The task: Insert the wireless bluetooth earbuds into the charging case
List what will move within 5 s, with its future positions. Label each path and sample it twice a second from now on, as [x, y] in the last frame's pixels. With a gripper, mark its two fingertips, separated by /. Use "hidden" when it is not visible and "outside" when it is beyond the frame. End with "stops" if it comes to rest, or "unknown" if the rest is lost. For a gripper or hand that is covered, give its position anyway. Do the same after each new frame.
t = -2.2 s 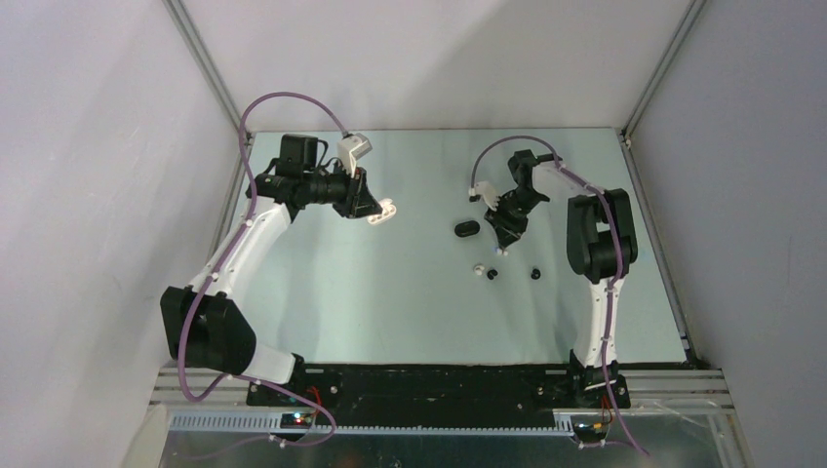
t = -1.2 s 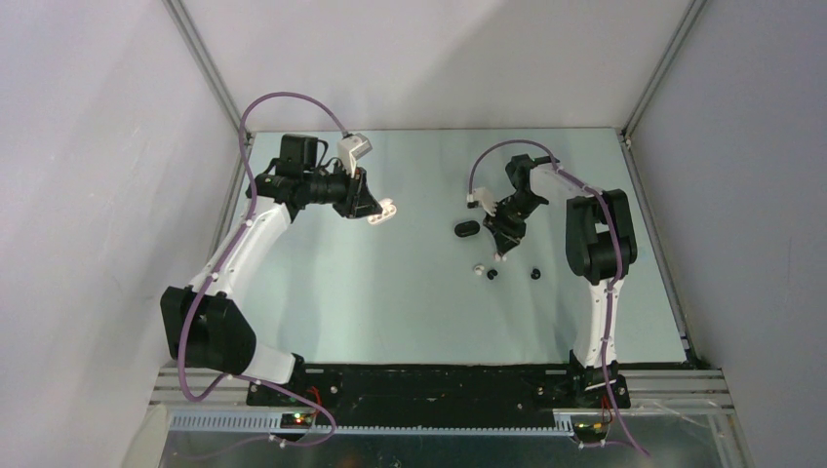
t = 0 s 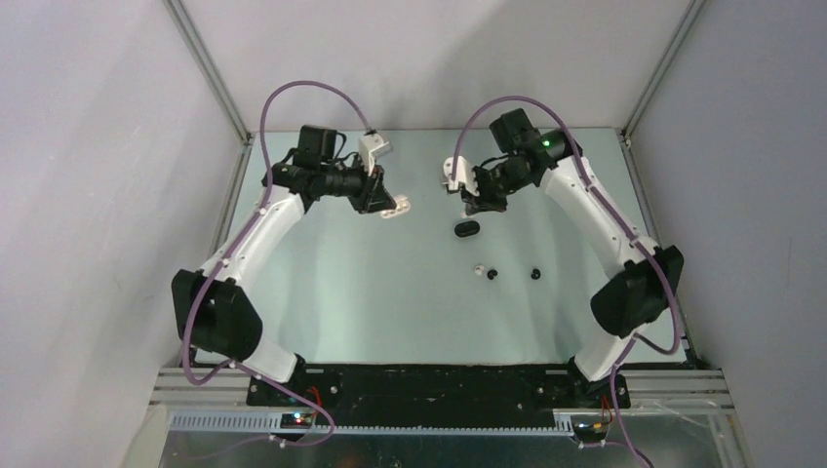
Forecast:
white charging case: [395, 207] [406, 207] [405, 207] [404, 208] [403, 208] [403, 209] [402, 211] [400, 213] [399, 213] [404, 214] [410, 215]
white earbud: [464, 213] [427, 208] hidden hidden hidden hidden hidden hidden hidden hidden [417, 217]
robot's left gripper: [394, 201]/[396, 205] [410, 198]/[412, 203] [413, 199]/[415, 204] [414, 199]/[416, 204] [413, 201]/[416, 206] [414, 202]/[416, 206] [414, 206]/[416, 210] stops
robot's right gripper: [467, 212]/[467, 212] [431, 208]/[431, 208] [421, 206]/[421, 206] [420, 209]/[420, 209] [420, 209]/[420, 209] [424, 206]/[424, 206] [422, 211]/[422, 211] [421, 213]/[421, 213] [421, 215]/[420, 211] [429, 213]/[427, 204] [481, 225]/[486, 210]

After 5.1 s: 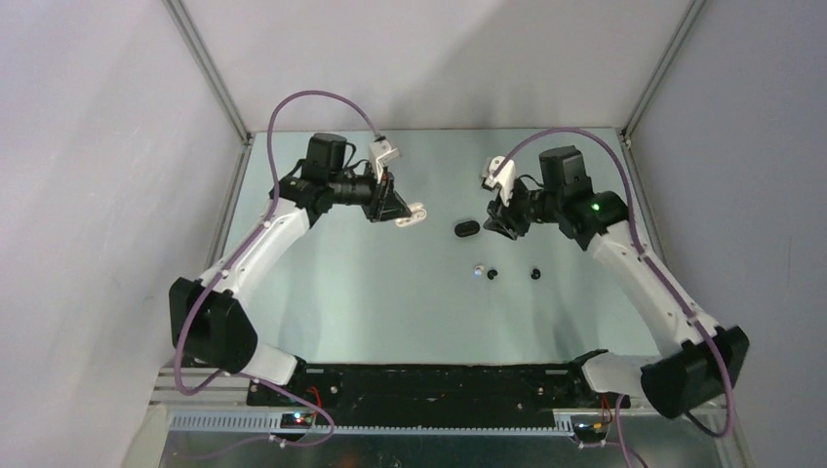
white charging case: [411, 215] [397, 210] [389, 211] stops
white earbud: [417, 217] [404, 212] [395, 213] stops
white earbud: [478, 269] [478, 269] hidden hidden hidden hidden [491, 269] [501, 256] [504, 248] [503, 251] [496, 254]
robot's left gripper: [409, 208]/[411, 212] [393, 204]/[397, 208] [386, 205]/[389, 209] stops
robot's right gripper: [483, 226]/[488, 214] [481, 270]/[481, 264] [478, 273]/[478, 268] [477, 275]/[477, 269] [483, 258]/[483, 256] [482, 260]/[484, 259] [488, 267]/[489, 266] [498, 252]/[500, 252] [511, 234]/[514, 232] [515, 241]/[518, 238] [503, 256]/[505, 252]

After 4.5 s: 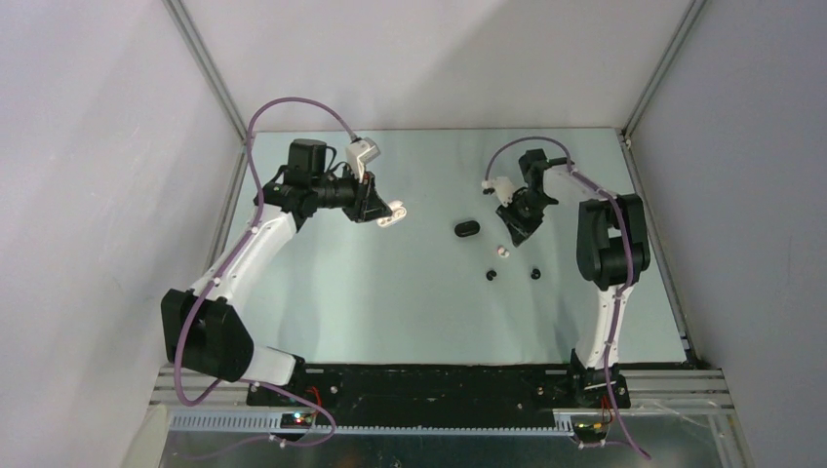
white earbud: [503, 251] [495, 255] [490, 257] [486, 260] stops
robot's right gripper: [515, 244]/[518, 241] [502, 258]/[504, 254] [492, 267]/[494, 264] [488, 254]/[488, 248] [478, 247]/[477, 240] [482, 254]/[480, 247] [486, 258]/[484, 251] [488, 260]/[485, 253] [485, 256]/[483, 250] [488, 262]/[486, 256] [490, 264]/[489, 260]

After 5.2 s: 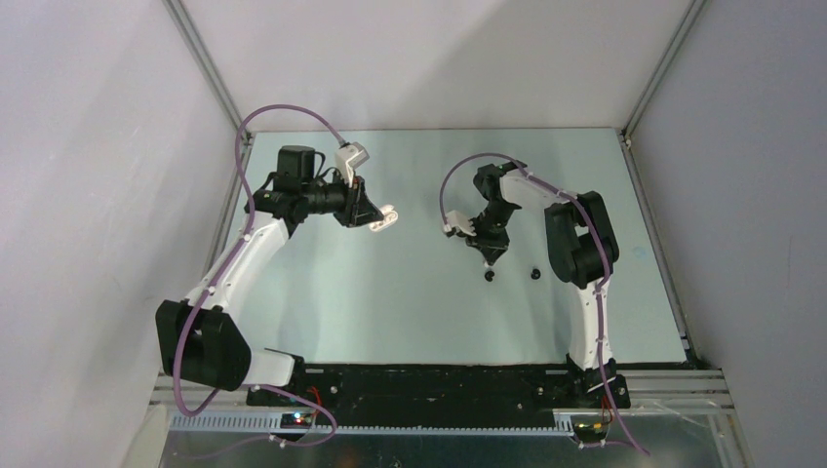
white earbud: [488, 266] [487, 261] [483, 256] [482, 254] [481, 252] [481, 252] [483, 252] [490, 250] stops
robot's right gripper: [490, 263]/[489, 260] [488, 259]/[487, 256] [485, 255]/[484, 251] [483, 254]/[483, 249] [480, 248]/[480, 246] [480, 249]/[480, 247] [482, 249]/[482, 248] [497, 248]/[497, 248] [494, 244]/[494, 244] [498, 258]/[502, 258] [495, 251]/[501, 251]

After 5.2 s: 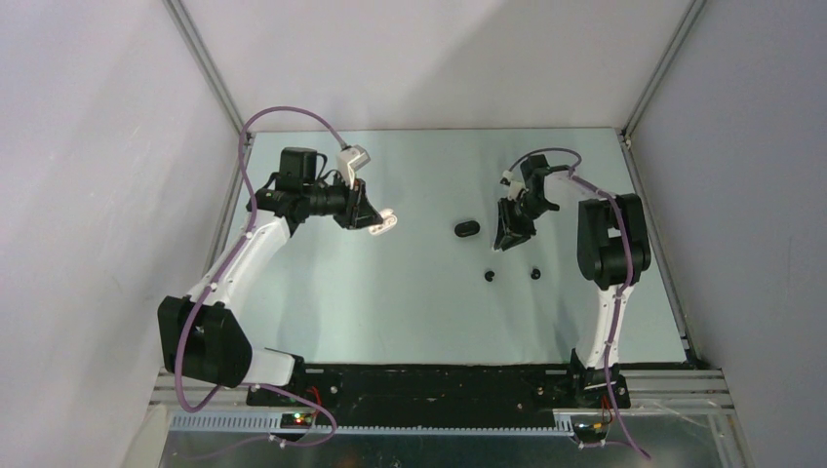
white charging case: [382, 222] [381, 224] [381, 224] [381, 224] [381, 224] [381, 224] [381, 224] [381, 224] [380, 224] [392, 208] [418, 203]
white earbud: [389, 224] [388, 225] [388, 225] [388, 225] [388, 225] [388, 225] [388, 225] [387, 225] [387, 225] [399, 210] [425, 205]
white earbud: [495, 249] [496, 249] [494, 250] [492, 250] [492, 250] [491, 247] [491, 247] [490, 247] [491, 243] [472, 218] hidden
robot's left gripper: [378, 216]/[382, 219] [377, 218]/[381, 221] [377, 218]/[380, 221] [377, 218]/[380, 221] [377, 218]/[380, 221] [377, 218]/[380, 221] [377, 218]/[380, 221] [376, 218]/[380, 221] [376, 218]/[379, 221] [388, 204]/[391, 207] [418, 196]/[421, 200]
robot's right gripper: [495, 248]/[501, 249] [497, 245]/[500, 245] [493, 245]/[498, 245] [491, 245]/[497, 246] [489, 248]/[495, 248] [489, 242]/[494, 243] [489, 242]/[492, 242] [489, 245]/[492, 245] [492, 242]/[492, 242] [479, 216]/[479, 216] [451, 218]/[451, 218]

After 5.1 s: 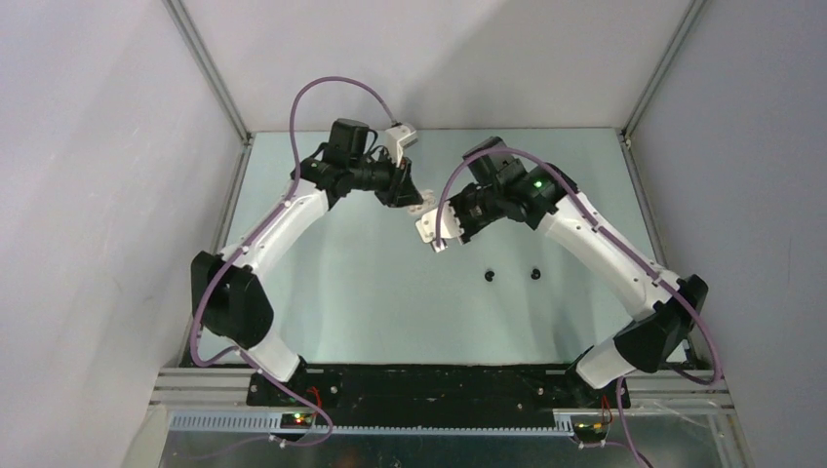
robot's right gripper: [448, 217]/[448, 217] [424, 205]/[424, 205] [421, 204]/[421, 204] [425, 210]/[425, 210] [424, 211]/[424, 211] [423, 208]/[423, 208] [425, 208]/[425, 208] [426, 205]/[426, 205] [428, 204]/[428, 204] [430, 202]/[430, 202] [436, 194]/[436, 194]

